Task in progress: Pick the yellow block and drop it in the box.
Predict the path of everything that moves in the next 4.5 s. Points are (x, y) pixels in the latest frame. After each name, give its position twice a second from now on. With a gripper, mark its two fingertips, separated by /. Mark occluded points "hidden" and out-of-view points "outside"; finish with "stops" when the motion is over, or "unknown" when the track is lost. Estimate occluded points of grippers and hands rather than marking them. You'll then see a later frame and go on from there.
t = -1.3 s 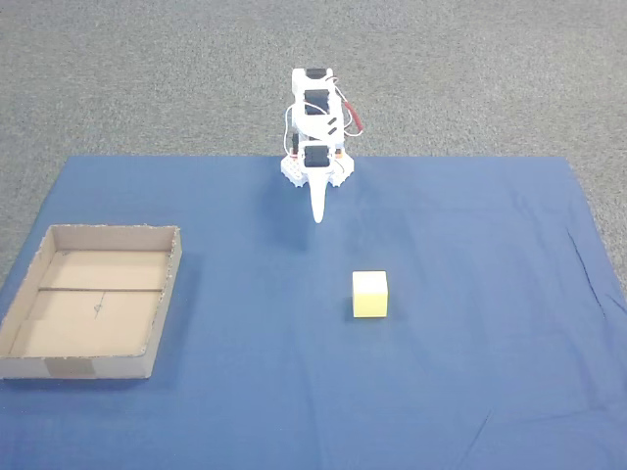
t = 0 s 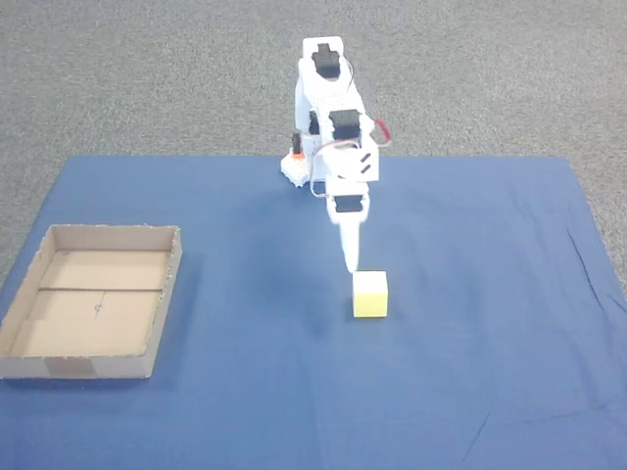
yellow block: (369, 294) (298, 224) (228, 153) (157, 83) (135, 154) (114, 225) (92, 296) stops
white robot gripper: (353, 271)/(352, 266) (279, 205)/(291, 208) (204, 139)/(230, 149) (130, 73)/(168, 90) (194, 121)/(219, 132) (257, 169)/(270, 173) (320, 217)/(320, 214) (318, 220)/(318, 217) stops

